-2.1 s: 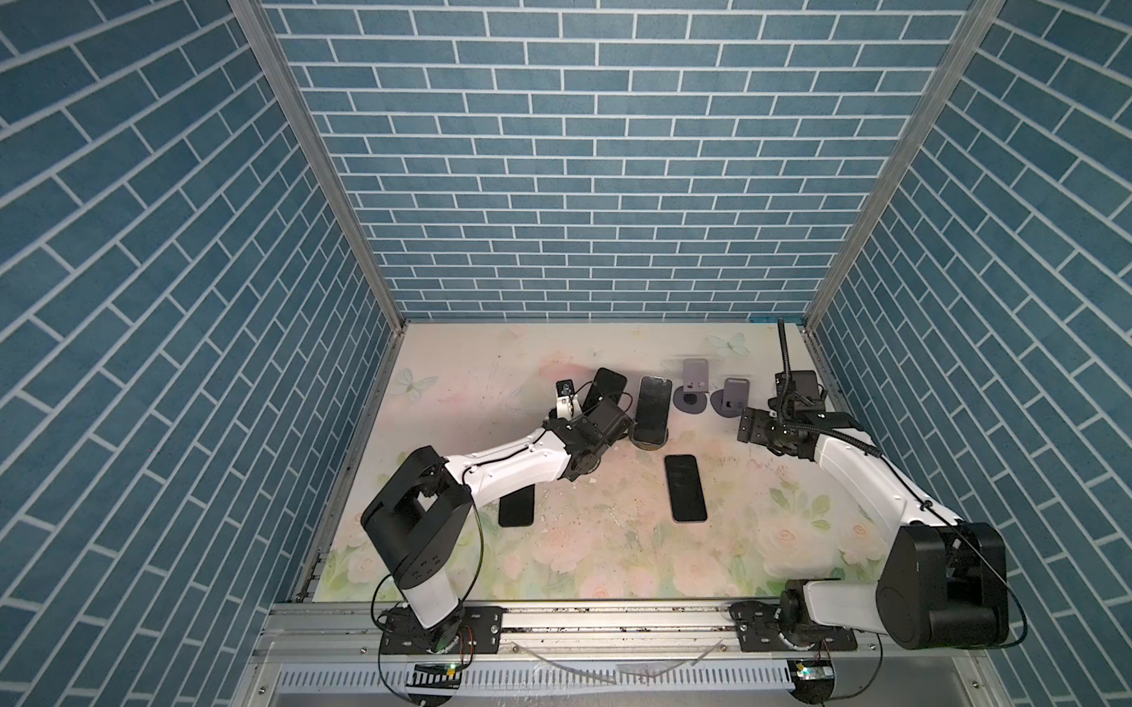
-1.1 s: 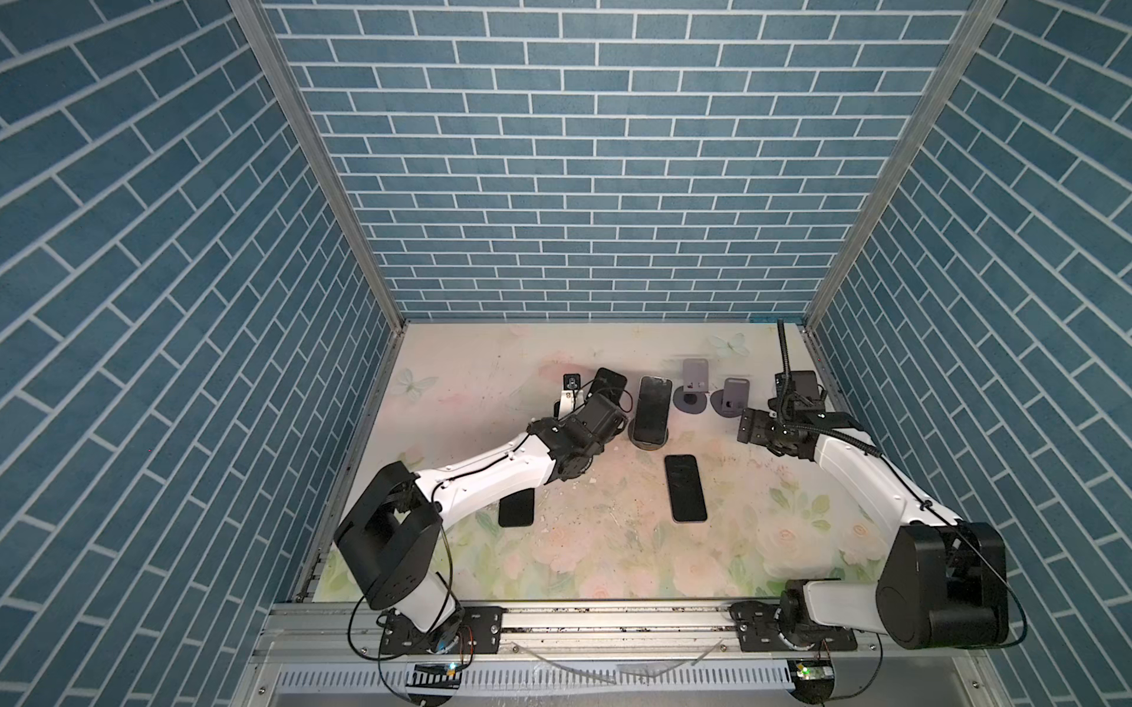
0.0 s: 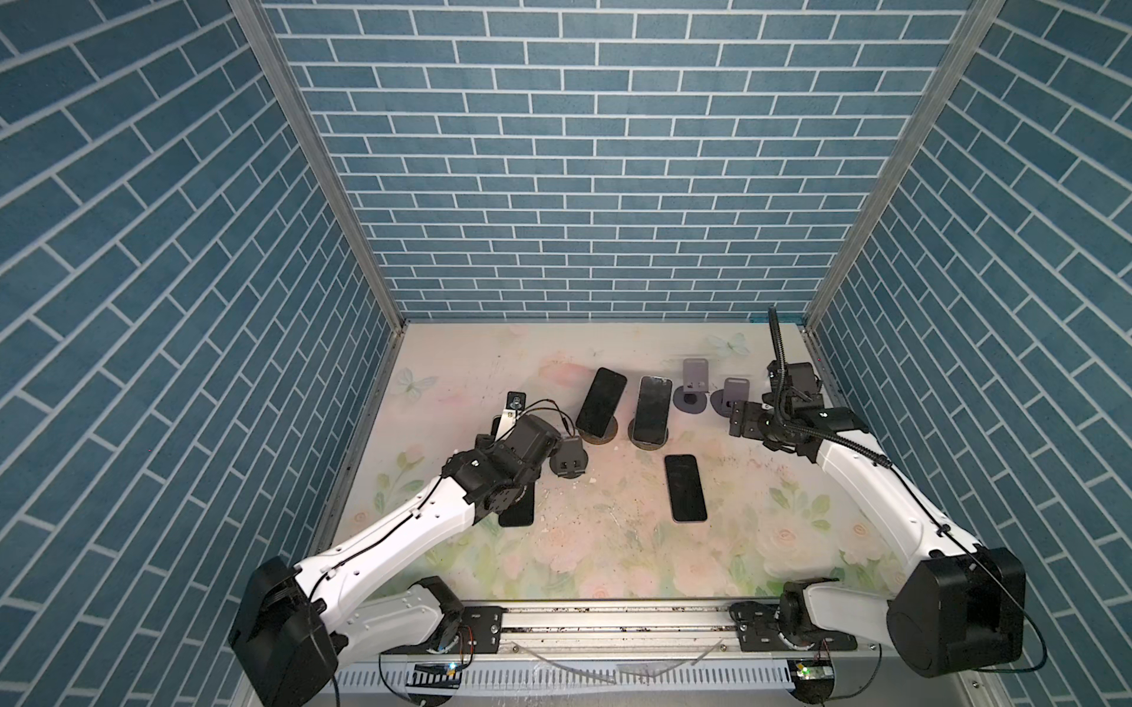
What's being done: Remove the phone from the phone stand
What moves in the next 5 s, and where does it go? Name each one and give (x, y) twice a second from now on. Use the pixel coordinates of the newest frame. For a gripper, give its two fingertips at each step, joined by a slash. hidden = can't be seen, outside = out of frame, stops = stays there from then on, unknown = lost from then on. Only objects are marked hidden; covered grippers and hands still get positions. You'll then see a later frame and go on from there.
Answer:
black phone: (495, 463) hidden (474, 495) stops
robot's left gripper: (492, 442)/(528, 446) (463, 466)/(499, 465) (458, 480)/(493, 480) (460, 478)/(493, 480) (463, 481)/(495, 483) (464, 482)/(497, 484) (464, 482)/(497, 484) (463, 483)/(497, 484) (460, 482)/(497, 484) (463, 471)/(501, 470) (462, 460)/(508, 455)
robot's right gripper: (731, 419)/(773, 426) (714, 407)/(756, 412) (706, 408)/(748, 411) (704, 405)/(745, 408) (704, 405)/(745, 408) (706, 403)/(748, 407) (706, 404)/(748, 408) (706, 405)/(748, 408) (705, 406)/(747, 409) (686, 412)/(727, 412) (638, 429)/(677, 421)

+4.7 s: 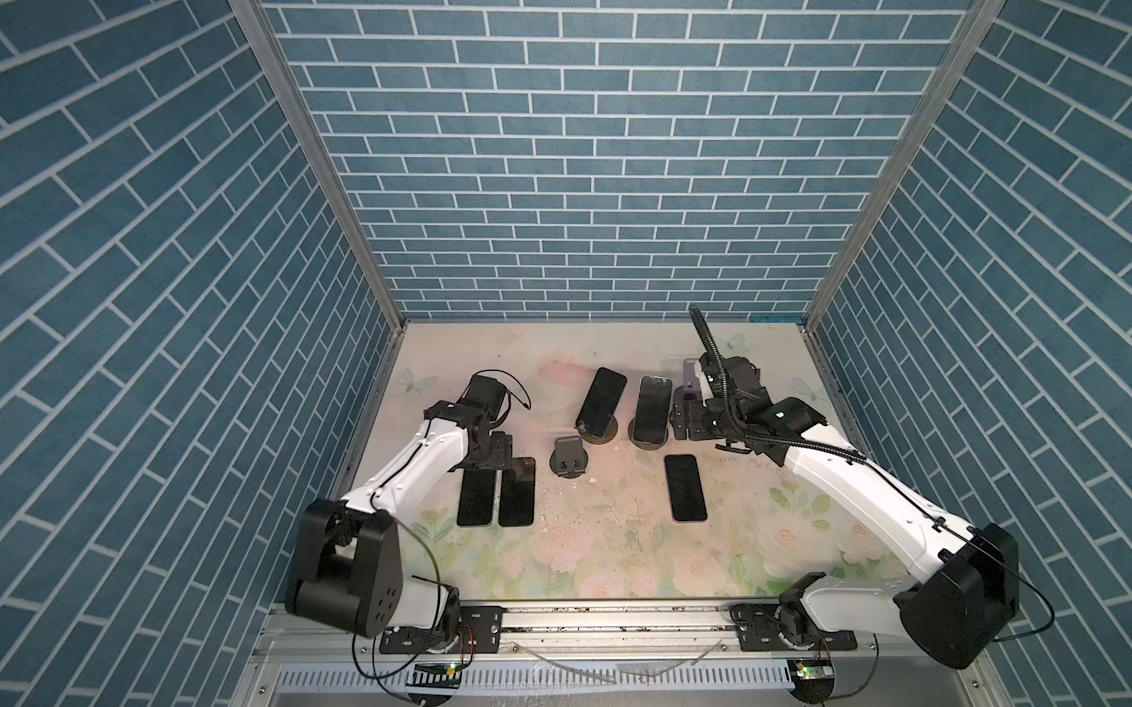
dark grey phone stand: (568, 458) (568, 458) (568, 458) (568, 458) (568, 458) (575, 449) (586, 434) (598, 419) (680, 416) (728, 439) (739, 448)
robot's left gripper: (463, 462)/(502, 460) (464, 462)/(510, 456) (465, 455)/(510, 447) (460, 458)/(505, 448) (460, 460)/(505, 450) (460, 460)/(505, 450) (459, 458)/(504, 449) (466, 459)/(510, 451) (478, 460)/(522, 454) (516, 444)/(561, 446) (545, 440)/(590, 447)
robot's right gripper: (670, 418)/(711, 415) (615, 434)/(653, 425) (561, 448)/(598, 435) (548, 454)/(585, 442) (546, 456)/(579, 447) (548, 455)/(572, 448) (541, 431)/(566, 423) (591, 406)/(616, 401) (674, 405)/(700, 407) (724, 433)/(748, 441) (731, 433)/(754, 442)

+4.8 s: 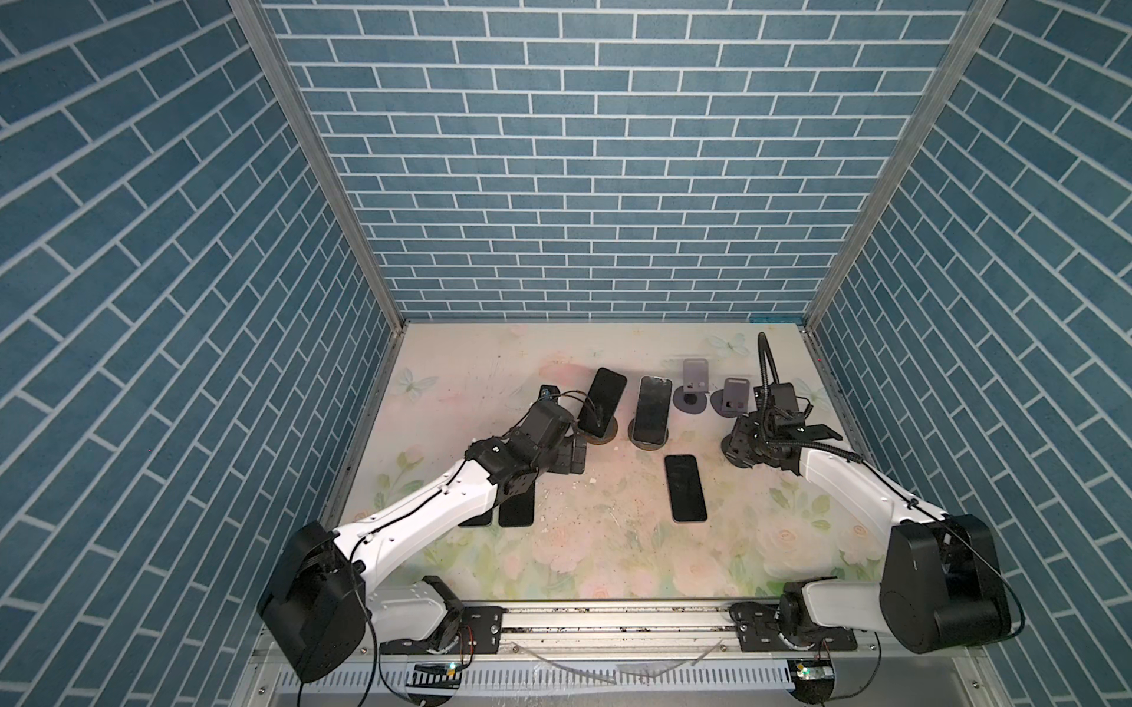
robot's left gripper: (537, 440)/(582, 445) (550, 441)/(594, 449) (555, 440)/(599, 448) (571, 431)/(616, 442) (612, 419)/(655, 432) (629, 415)/(671, 427) (636, 409)/(678, 421) (637, 408)/(677, 419) (636, 406)/(669, 415) stops
robot's right gripper: (733, 433)/(756, 443) (729, 436)/(752, 443) (723, 434)/(762, 447) (741, 420)/(783, 434) (751, 427)/(795, 441) stops

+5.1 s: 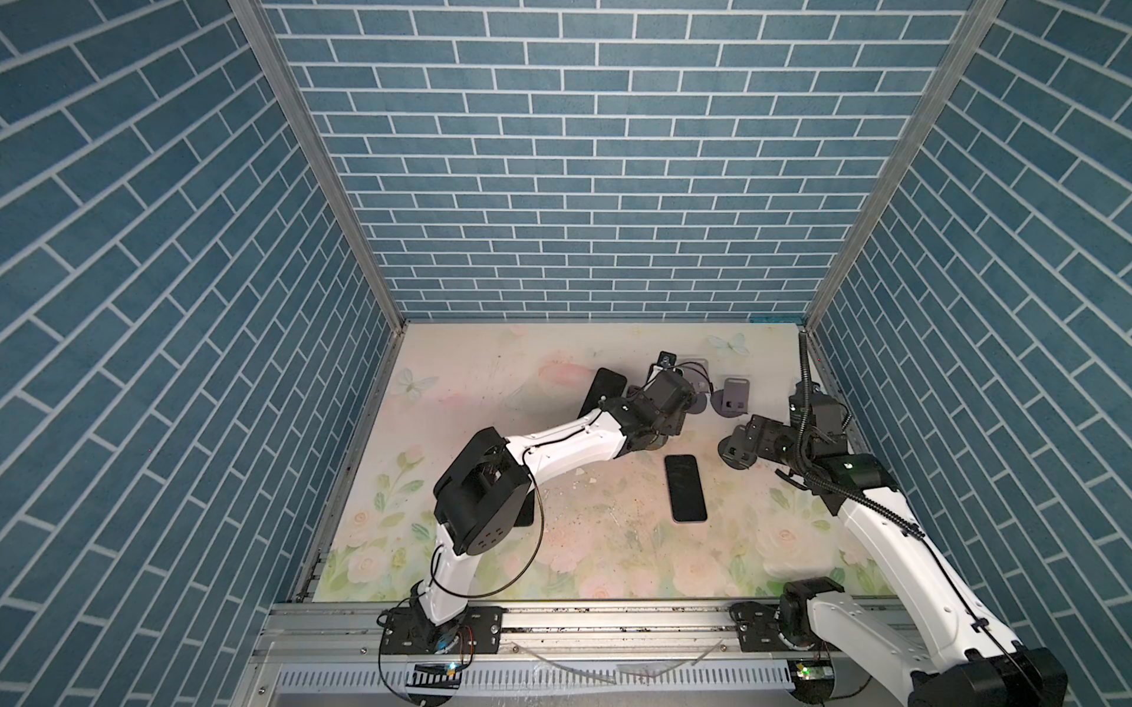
robot's left gripper: (645, 396)/(677, 405) (633, 403)/(666, 415) (592, 418)/(627, 428) (557, 439)/(592, 446) (545, 460)/(580, 464) (549, 476)/(582, 481) (549, 484)/(582, 489) stops
robot's right gripper: (748, 427)/(792, 440) (745, 428)/(789, 441) (730, 427)/(771, 439) (699, 424)/(739, 430) (669, 423)/(708, 425) stops

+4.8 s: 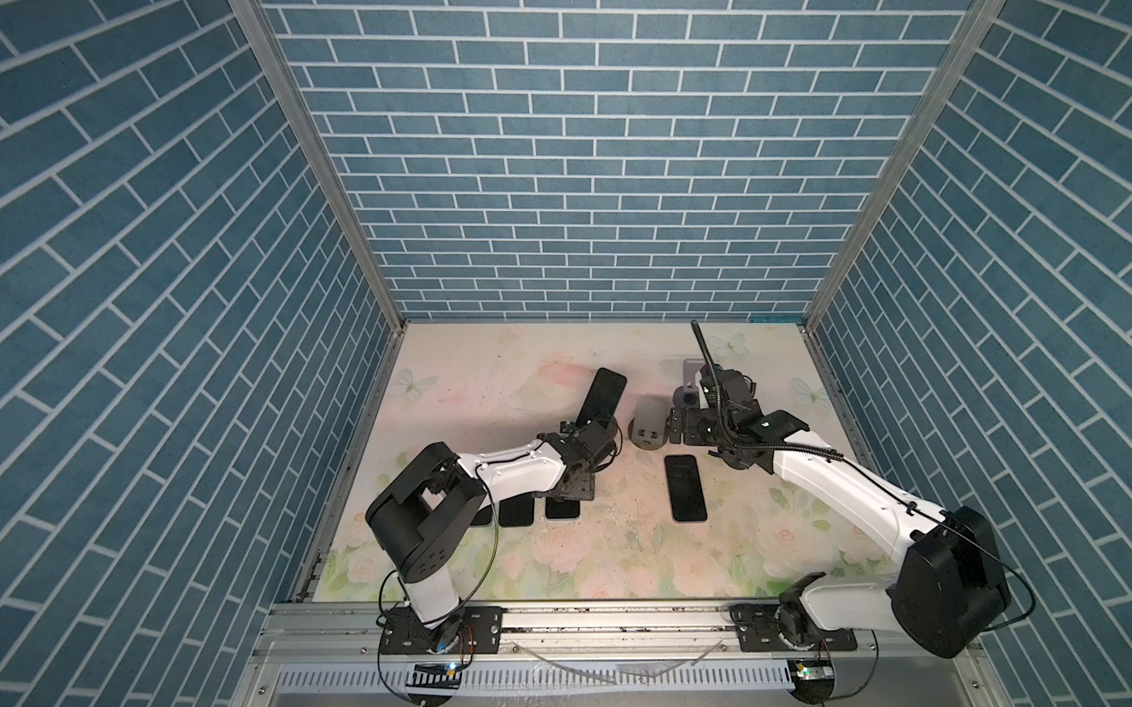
robot's left gripper: (546, 485)/(580, 487) (541, 474)/(581, 479) (537, 459)/(582, 465) (524, 461)/(569, 467) (514, 462)/(560, 468) (506, 468)/(552, 473) stops
robot's right gripper: (667, 423)/(707, 424) (667, 424)/(707, 425) (659, 418)/(699, 419) (628, 404)/(670, 403) (587, 391)/(630, 391) (587, 388)/(629, 393) (584, 393)/(624, 401) (585, 398)/(618, 407) (587, 398)/(615, 405) (586, 381)/(617, 385) (590, 393)/(621, 392)

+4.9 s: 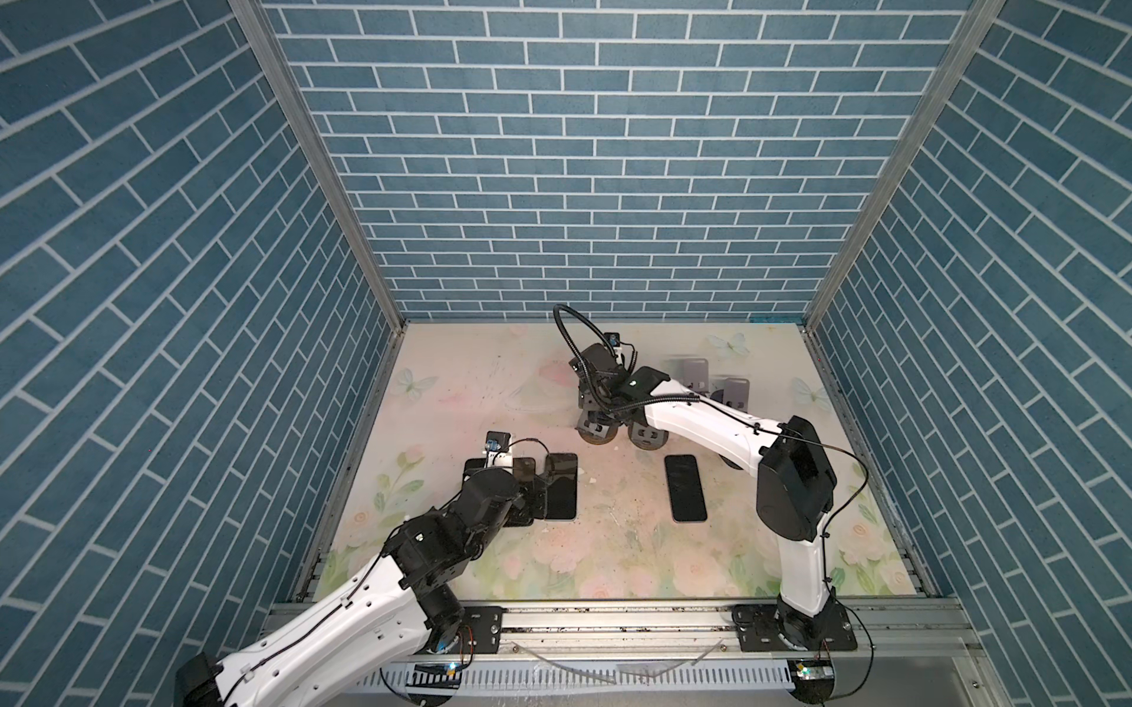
black phone: (603, 391) (610, 422) (616, 452) (616, 475) (611, 491) stops
robot's left gripper: (501, 470)/(548, 476) (482, 467)/(531, 467) (477, 466)/(527, 466) (483, 459)/(533, 460) (483, 453)/(533, 456) (491, 453)/(540, 459) (485, 453)/(536, 459) stops
robot's right gripper: (587, 387)/(618, 388) (592, 412)/(624, 408) (593, 446)/(624, 439) (599, 482)/(632, 475) (596, 506)/(628, 499) (585, 506)/(617, 503) (584, 495)/(615, 496) stops

